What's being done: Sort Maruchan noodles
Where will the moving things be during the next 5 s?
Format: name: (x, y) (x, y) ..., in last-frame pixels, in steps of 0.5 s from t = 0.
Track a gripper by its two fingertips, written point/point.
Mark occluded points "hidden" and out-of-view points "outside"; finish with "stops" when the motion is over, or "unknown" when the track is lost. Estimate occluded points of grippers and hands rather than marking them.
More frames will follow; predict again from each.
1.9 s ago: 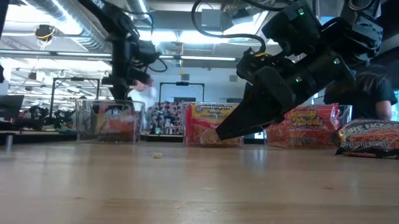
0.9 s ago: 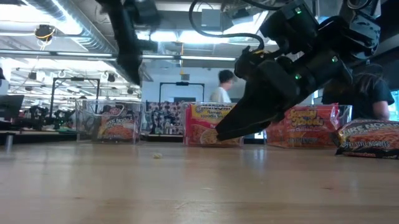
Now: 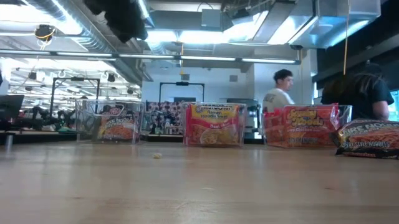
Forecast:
black Fire Noodle packet: hidden hidden hidden hidden (330, 150) (328, 148) (329, 146) (329, 146) (327, 145) (324, 143) (322, 141)
robot's left gripper: (147, 35)/(141, 24) (134, 50)/(127, 35) (142, 44)/(136, 29) (173, 78)/(170, 62) (231, 103)/(229, 77) (254, 144)/(266, 136) (238, 104)/(246, 96) (238, 130)/(244, 123) (275, 101)/(290, 80) (285, 121)/(299, 102) (287, 157)/(301, 131)
robot's right gripper: outside outside outside (315, 101)/(312, 127) (278, 106)/(281, 119) (287, 107)/(288, 122) (300, 104)/(298, 121) (302, 91)/(297, 112) outside/(369, 92) outside/(378, 167) outside/(376, 177)

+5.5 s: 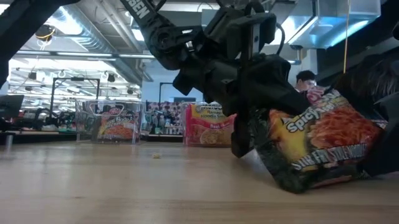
black Fire Noodle packet: (320, 139) (315, 132) (227, 72) (164, 64) (138, 84) (121, 112) (115, 123) stops
robot's left gripper: (311, 142)/(317, 119) (316, 116)/(316, 114) (232, 56)/(232, 56) (164, 46)/(164, 46) (136, 68)/(136, 68) (120, 102)/(120, 102) (123, 121)/(123, 121) (122, 112)/(122, 112) (119, 109)/(120, 110) (124, 92)/(125, 93) (149, 70)/(150, 66)
robot's right gripper: outside/(367, 170) outside/(366, 169) (391, 131)/(337, 143) (247, 153)/(249, 149) (222, 158)/(228, 153) (221, 157)/(229, 154) (221, 157)/(228, 154) (221, 156)/(228, 154) (219, 155)/(227, 153) (234, 130)/(237, 132) (346, 106)/(349, 110)

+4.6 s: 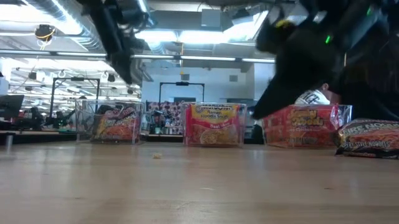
black Fire Noodle packet: (375, 139) (375, 139) (336, 140) (298, 142) (265, 143) (261, 142) (259, 139) (250, 133) (245, 134) (242, 138) (238, 139)
robot's left gripper: (128, 84)/(130, 85) (153, 68)/(153, 63) (159, 56)/(157, 50) (160, 59)/(158, 52) (193, 73)/(193, 65) (224, 101)/(230, 84) (233, 134)/(242, 119) (239, 130)/(247, 107) (233, 131)/(244, 104) (235, 156)/(250, 129) (246, 144)/(253, 129)
robot's right gripper: (250, 116)/(251, 121) (368, 114)/(372, 114) (353, 139)/(358, 139) (299, 133)/(297, 141) (263, 120)/(258, 131) (302, 106)/(291, 112) (298, 151)/(290, 143) (293, 157)/(287, 147) (285, 155)/(282, 146) (280, 148)/(278, 141) (279, 145)/(276, 138)

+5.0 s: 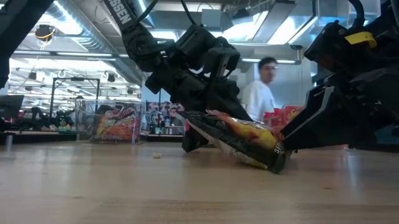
black Fire Noodle packet: (238, 139) (234, 124) (201, 83) (168, 88) (134, 93) (107, 99) (107, 115) (108, 119) stops
robot's left gripper: (246, 144)/(253, 129) (245, 126)/(248, 111) (217, 78)/(218, 67) (155, 63)/(155, 60) (128, 70)/(127, 70) (120, 98)/(117, 97) (119, 114)/(116, 114) (120, 113)/(116, 114) (127, 88)/(124, 89) (134, 55)/(132, 48) (134, 47)/(133, 45)
robot's right gripper: (279, 145)/(276, 138) (303, 114)/(293, 110) (307, 111)/(301, 106) (295, 111)/(293, 106) (294, 110)/(293, 106) (293, 109)/(292, 105) (293, 109)/(292, 105) (293, 109)/(292, 105) (297, 111)/(294, 110) (273, 98)/(276, 100) (267, 60)/(266, 63)

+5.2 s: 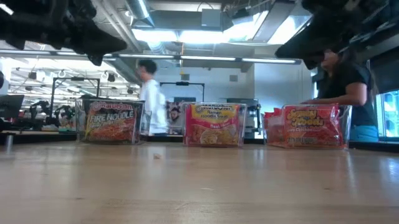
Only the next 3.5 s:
robot's left gripper: (127, 45)/(127, 45) (120, 43)/(120, 43) (117, 48)/(117, 48) (107, 43)/(107, 43) stops
robot's right gripper: (276, 53)/(276, 54) (296, 52)/(296, 52) (308, 49)/(308, 49) (309, 57)/(309, 57) stops

